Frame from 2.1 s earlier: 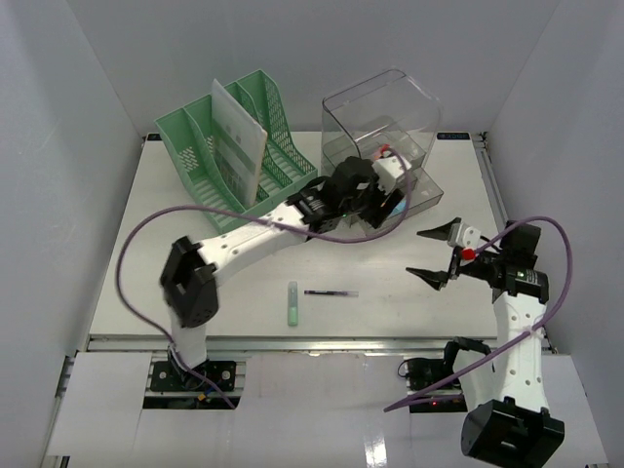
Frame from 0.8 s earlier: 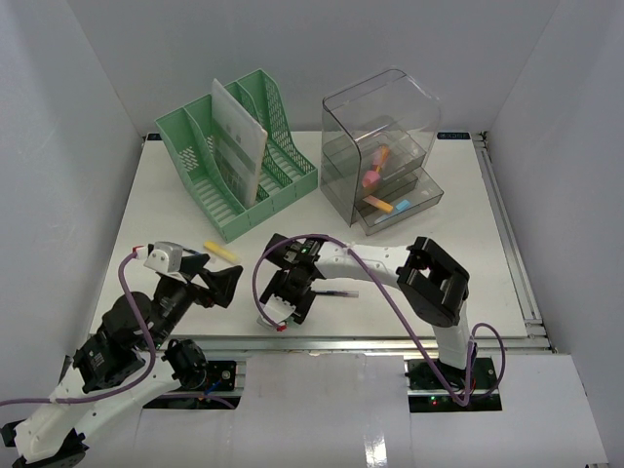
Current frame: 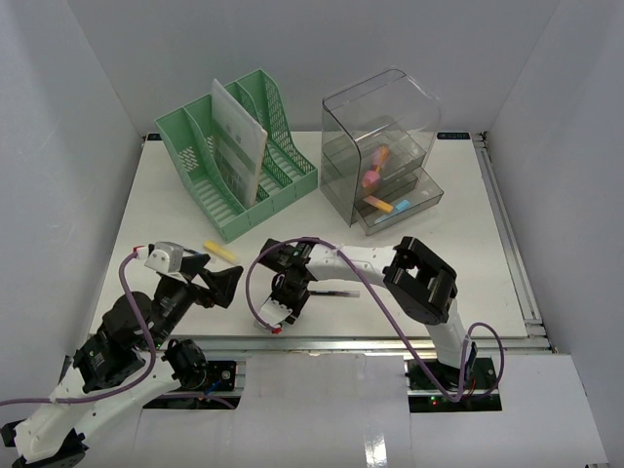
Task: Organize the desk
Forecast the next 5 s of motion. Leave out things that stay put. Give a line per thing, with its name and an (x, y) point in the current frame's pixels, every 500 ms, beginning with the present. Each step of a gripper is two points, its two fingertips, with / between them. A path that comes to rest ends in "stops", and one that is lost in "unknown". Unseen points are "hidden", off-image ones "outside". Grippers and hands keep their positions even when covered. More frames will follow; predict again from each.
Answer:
yellow highlighter: (221, 253) (221, 253) (221, 253) (221, 253) (221, 253) (221, 253) (222, 253) (223, 253) (223, 254) (221, 259) (233, 240)
robot's left gripper: (211, 254)/(242, 265) (213, 254)/(244, 266) (213, 255)/(244, 266) (241, 258)/(272, 268) (248, 266)/(279, 272) (235, 268)/(264, 260) (217, 273)/(234, 257) (219, 265)/(232, 250) (220, 263)/(232, 249) (220, 265)/(226, 259) (227, 248)/(234, 243)
robot's right gripper: (291, 311)/(280, 305) (284, 305)/(277, 301) (308, 254)/(304, 247) (386, 207)/(385, 199) (400, 200)/(398, 182) (372, 239)/(377, 213) (381, 254)/(390, 227) stops

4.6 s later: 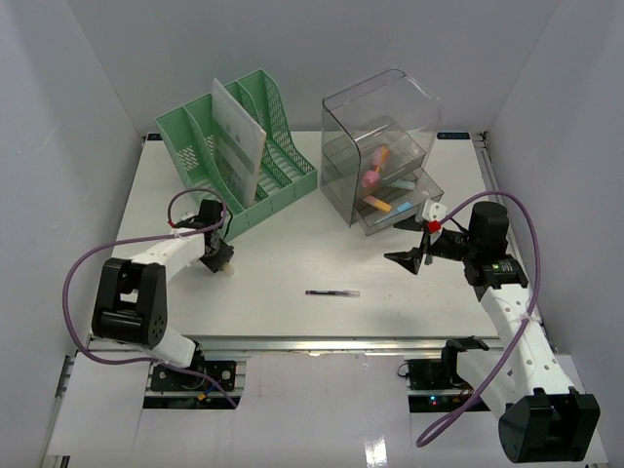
yellow highlighter: (220, 260) (238, 232) (341, 232) (401, 201) (401, 195) (393, 204) (387, 211) (387, 211) hidden hidden hidden
clear plastic drawer: (396, 200) (396, 200) (396, 200) (396, 200) (396, 200) (396, 200) (396, 200) (393, 197) (386, 189) (379, 182) (374, 176)
robot's left gripper: (219, 267)/(225, 261) (246, 243)/(253, 240) (353, 250)/(359, 255) (392, 202)/(398, 208) (384, 197)/(392, 204) (379, 189)/(397, 203) (299, 212)/(325, 235) (255, 240)/(285, 260) (249, 238)/(279, 257) stops
robot's right gripper: (384, 253)/(393, 225) (385, 252)/(394, 224) (404, 238)/(419, 215) (407, 238)/(422, 215) (406, 238)/(421, 215) (406, 239)/(420, 215) (403, 256)/(409, 236) (400, 247)/(398, 242) (404, 226)/(403, 222) (389, 202)/(389, 194) (385, 209)/(387, 197)

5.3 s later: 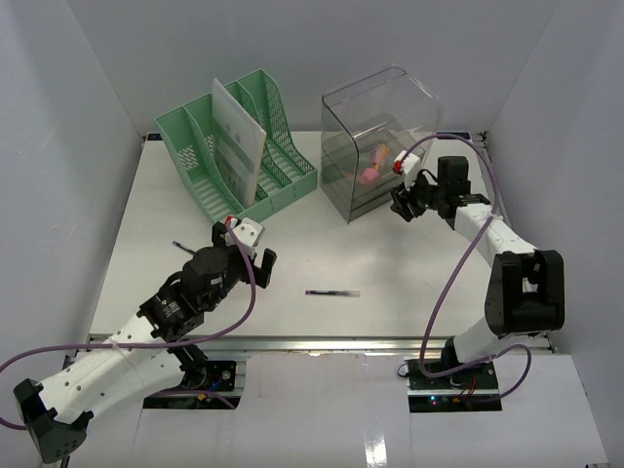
clear plastic drawer: (373, 187) (373, 187) (373, 187) (374, 188) (376, 190) (390, 207) stops
robot's right gripper: (390, 208)/(401, 196) (393, 206)/(404, 210) (390, 198)/(394, 205) (390, 190)/(392, 196) (392, 192)/(392, 193) (409, 214)/(410, 215) (404, 214)/(410, 221) (334, 278)/(340, 256) (326, 307)/(324, 279) (330, 300)/(329, 280) (330, 288)/(330, 286)

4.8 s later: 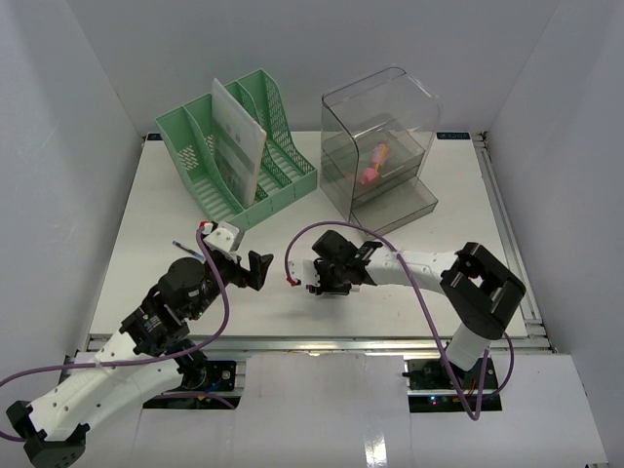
black pen: (332, 288) (336, 286) hidden hidden hidden hidden (390, 214) stops
blue pen: (193, 254) (193, 254) (193, 254) (193, 254) (193, 254) hidden (193, 254) (193, 254) (193, 256) (235, 260) (282, 266)
robot's left gripper: (240, 237)/(272, 254) (240, 237)/(271, 254) (240, 237)/(272, 254) (240, 237)/(272, 254) (234, 237)/(267, 246) (184, 251)/(204, 234) (182, 264)/(194, 248) (185, 260)/(194, 250) (189, 255)/(190, 254) (219, 239)/(220, 238) (290, 271)/(290, 271)
robot's right gripper: (330, 292)/(330, 284) (339, 282)/(338, 280) (382, 228)/(382, 225) (393, 208)/(391, 198) (378, 217)/(380, 200) (370, 257)/(372, 240) (375, 252)/(378, 235) (376, 252)/(380, 234) (377, 252)/(380, 234) (375, 265)/(379, 239) (368, 303)/(361, 267)

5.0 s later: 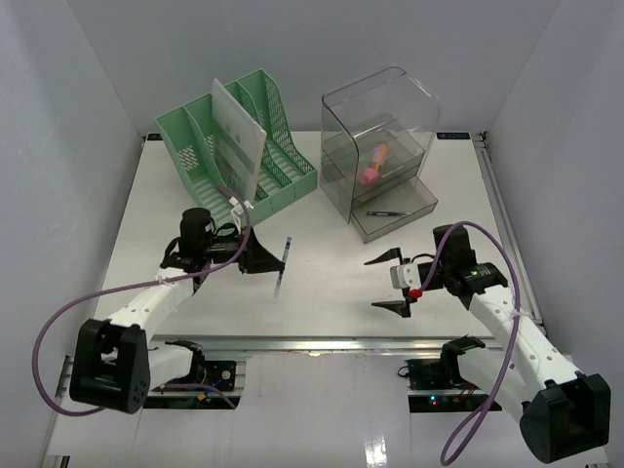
blue pen: (283, 267) (326, 282) (335, 293) (336, 295) (338, 298) (352, 270) (372, 231) (399, 196) (418, 197) (413, 190) (399, 206)
robot's left gripper: (283, 266)/(284, 266) (322, 284)/(322, 284) (340, 289)/(340, 289) (340, 294)/(341, 294) (338, 291)/(343, 293) (319, 261)/(331, 270) (257, 235)/(284, 252) (236, 236)/(266, 253) (233, 236)/(264, 252) stops
robot's right gripper: (370, 302)/(363, 265) (363, 286)/(354, 257) (354, 289)/(343, 273) (349, 279)/(346, 277) (348, 279)/(347, 277) (365, 281)/(364, 279) (378, 253)/(379, 250) (399, 216)/(400, 216) (418, 218)/(419, 218) (408, 208)/(409, 210) (396, 196)/(402, 204)

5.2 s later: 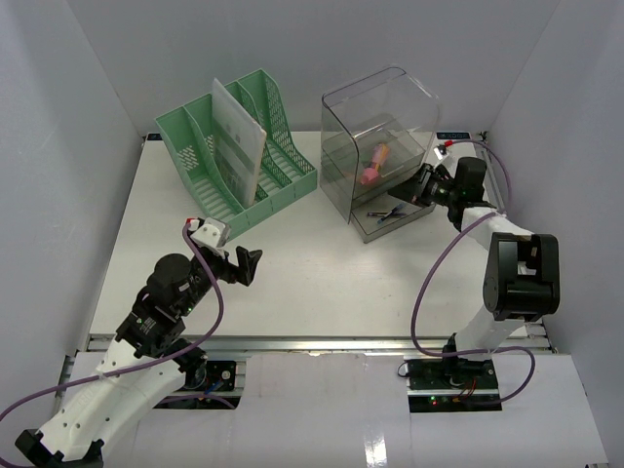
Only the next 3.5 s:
clear plastic drawer: (391, 208) (391, 208) (388, 204) (383, 197) (373, 186) stops
robot's right gripper: (387, 191)/(388, 192) (366, 231)/(366, 231) (399, 233)/(399, 233) (392, 224)/(390, 218) (387, 217)/(382, 198) (382, 233)/(379, 205) (365, 231)/(378, 203) (392, 225)/(419, 207)

